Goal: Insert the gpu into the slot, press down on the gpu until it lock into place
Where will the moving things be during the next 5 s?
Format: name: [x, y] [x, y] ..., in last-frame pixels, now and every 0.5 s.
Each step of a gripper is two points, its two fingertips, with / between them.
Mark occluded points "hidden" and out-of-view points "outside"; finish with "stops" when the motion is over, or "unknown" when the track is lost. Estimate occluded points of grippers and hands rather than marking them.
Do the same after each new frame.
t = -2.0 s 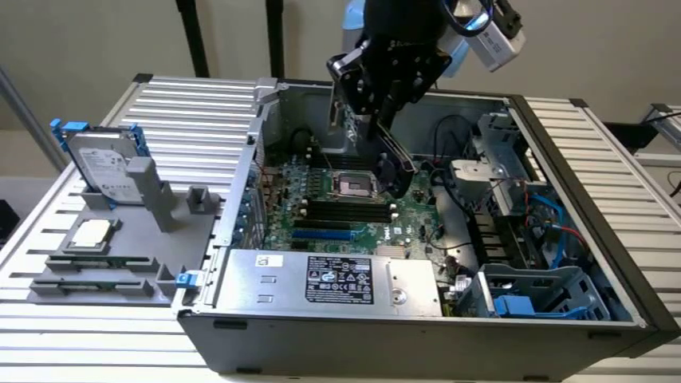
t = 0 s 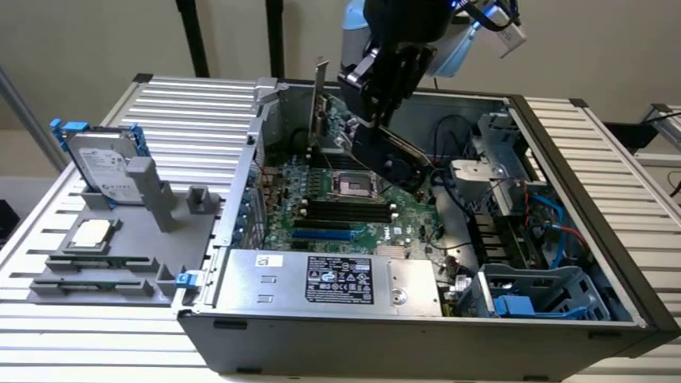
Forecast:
graphics card: [371, 146] [371, 145] [371, 145] [371, 145] [371, 145] [371, 145] [371, 144] [371, 144] [366, 147] [360, 150] [355, 153]
gripper: [375, 131]/[366, 136] [374, 131]/[367, 137] [374, 131]/[368, 138] [374, 132]/[369, 139] [375, 133]/[371, 140] [375, 133]/[373, 141] [375, 132]/[374, 141] [375, 131]/[374, 140] [371, 132]/[371, 141] [365, 136]/[365, 145] [359, 140]/[359, 149]

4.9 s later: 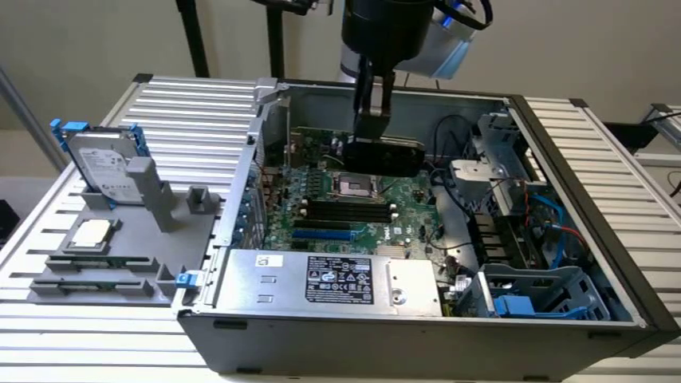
graphics card: [355, 152] [353, 157] [350, 162] [347, 166] [345, 170] [344, 174] [343, 177] [342, 180] [341, 184] [341, 188] [340, 192]
gripper: [360, 139]/[360, 149] [353, 144]/[353, 153] [351, 149]/[351, 158] [350, 154]/[350, 163] [350, 158]/[350, 167] [349, 162]/[349, 171] [348, 165]/[348, 174] [347, 169]/[347, 178] [346, 172]/[346, 182] [346, 176]/[346, 185] [345, 180]/[345, 189]

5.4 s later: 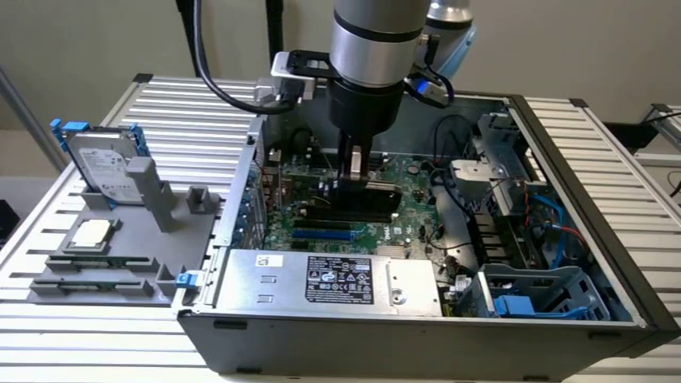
graphics card: [339, 195] [339, 195] [339, 195] [339, 196] [337, 196] [333, 199] [329, 203] [327, 205] [325, 207] stops
gripper: [345, 182]/[345, 191] [345, 182]/[345, 192] [345, 182]/[345, 192] [345, 183]/[345, 192] [343, 184]/[343, 193] [338, 187]/[338, 197] [335, 191]/[335, 200] [334, 193]/[333, 203] [332, 196]/[331, 205] stops

